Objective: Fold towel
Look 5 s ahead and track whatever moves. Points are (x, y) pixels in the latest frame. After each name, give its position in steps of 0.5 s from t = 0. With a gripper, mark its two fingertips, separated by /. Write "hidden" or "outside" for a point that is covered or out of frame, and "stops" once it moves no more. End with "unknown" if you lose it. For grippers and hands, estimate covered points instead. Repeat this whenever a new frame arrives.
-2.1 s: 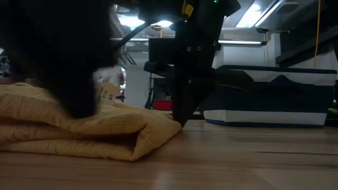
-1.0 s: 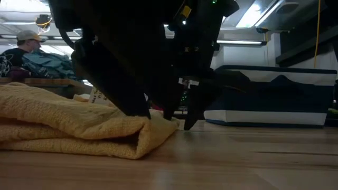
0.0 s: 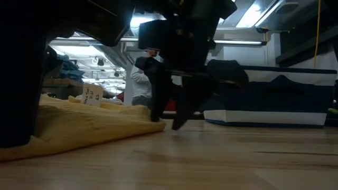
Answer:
yellow towel: (58, 126) (55, 126) (54, 127) (62, 120) (80, 93) (81, 76) (71, 69) (57, 72) (73, 73) (115, 66) (107, 64)
robot's left gripper: (26, 149)/(22, 148) (17, 150)/(11, 149) (12, 150)/(13, 149) outside (46, 34)/(46, 33) outside outside outside outside outside outside
robot's right gripper: (173, 131)/(154, 123) (158, 141)/(139, 129) (152, 146)/(143, 140) (177, 148)/(176, 148) (215, 105)/(215, 105) (208, 56)/(208, 56) (145, 31)/(145, 31) (119, 51)/(119, 51) (168, 67)/(168, 67) (241, 25)/(240, 25) outside

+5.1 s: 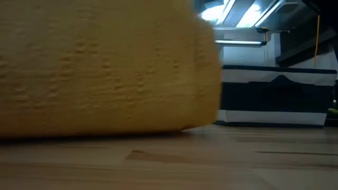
yellow towel: (103, 64) (90, 71) (88, 73) (89, 74) (90, 74) (90, 74) (90, 74) (89, 75) (86, 69) (89, 74) (88, 83)
robot's left gripper: outside outside outside outside outside outside outside outside outside (47, 13)/(47, 13) (30, 46)/(30, 46)
robot's right gripper: outside (155, 25)/(154, 30) (152, 30)/(149, 39) outside/(173, 5) (192, 4)/(180, 15) (192, 11)/(169, 31) (179, 41)/(159, 53) (171, 50)/(170, 51) (160, 26)/(159, 26) (159, 34)/(159, 34) (158, 40)/(158, 40)

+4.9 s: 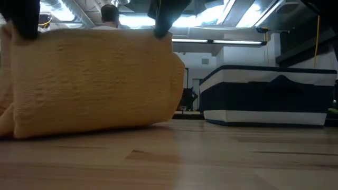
yellow towel: (88, 81) (91, 93) (78, 102) (80, 105) (83, 105) (84, 105) (84, 105) (84, 105) (82, 110) (80, 114) (79, 115)
robot's left gripper: (28, 38)/(28, 38) (49, 61)/(49, 61) (28, 75)/(28, 75) (12, 83)/(22, 92) (17, 78)/(27, 84) (35, 77)/(40, 79) (66, 65)/(66, 66) (84, 69)/(84, 69) (65, 115)/(65, 115) (61, 129)/(61, 129) (57, 131)/(57, 131)
robot's right gripper: (159, 39)/(159, 39) (144, 52)/(144, 52) (128, 79)/(128, 79) (126, 80)/(126, 80) (127, 80)/(127, 80) (118, 77)/(119, 73) (116, 66)/(116, 61) (103, 52)/(96, 58) (109, 110)/(105, 109) (117, 111)/(115, 110) (140, 114)/(139, 114)

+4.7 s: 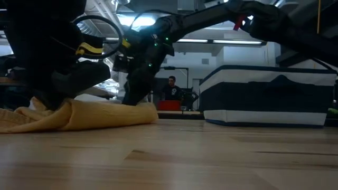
robot's left gripper: (60, 130)/(60, 130) (56, 131)/(56, 132) (83, 97)/(83, 97) (90, 63)/(94, 64) (52, 62)/(55, 64) (73, 21)/(75, 21) (62, 35)/(65, 31) (67, 47)/(70, 43) (67, 48)/(71, 43) (70, 47)/(76, 40) (65, 62)/(73, 57)
robot's right gripper: (125, 111)/(123, 110) (145, 114)/(144, 115) (147, 102)/(146, 108) (137, 80)/(135, 87) (151, 66)/(149, 77) (165, 15)/(159, 31) outside outside outside/(227, 10) (201, 42)/(204, 57) (174, 49)/(179, 70)

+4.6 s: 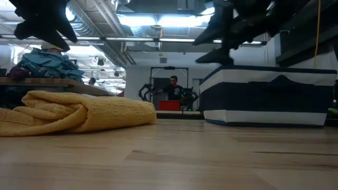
navy and white striped fabric bin: (268, 96) (262, 96) (256, 95) (251, 95) stops
robot's left gripper: (70, 49)/(76, 42) (65, 64)/(73, 59) (64, 68)/(73, 64) (51, 75)/(61, 68) (43, 96)/(55, 92) (54, 110)/(67, 107) (57, 111)/(69, 109) (51, 114)/(61, 112) (58, 113)/(68, 110) stops
robot's right gripper: (194, 44)/(197, 61) (170, 47)/(176, 68) (159, 23)/(163, 40) (151, 59)/(159, 77) (149, 93)/(160, 109) (131, 101)/(144, 118) (109, 109)/(122, 126) (115, 114)/(129, 130) (117, 116)/(131, 132) (120, 121)/(133, 136) (117, 113)/(118, 114)

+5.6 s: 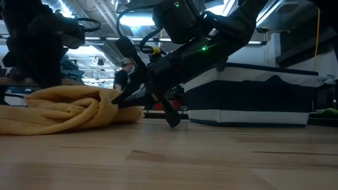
yellow towel: (69, 111) (67, 108) (65, 106) (64, 104) (64, 100) (71, 87) (78, 82) (86, 81) (99, 84) (92, 86) (86, 88)
robot's left gripper: (56, 97)/(59, 96) (55, 94)/(55, 94) (51, 94)/(51, 94) (50, 123)/(50, 123) (68, 120)/(68, 120) (85, 89)/(85, 89) (94, 75)/(94, 75) (95, 76)/(95, 76) (99, 80)/(99, 80) (84, 80)/(85, 80) (80, 77)/(80, 77)
robot's right gripper: (113, 106)/(113, 107) (107, 102)/(107, 103) (106, 107)/(107, 108) (105, 107)/(107, 108) (100, 96)/(101, 97) (97, 78)/(97, 79) (93, 57)/(93, 58) (97, 58)/(98, 60) (108, 63)/(109, 64) (88, 63)/(89, 64) (90, 66)/(91, 67)

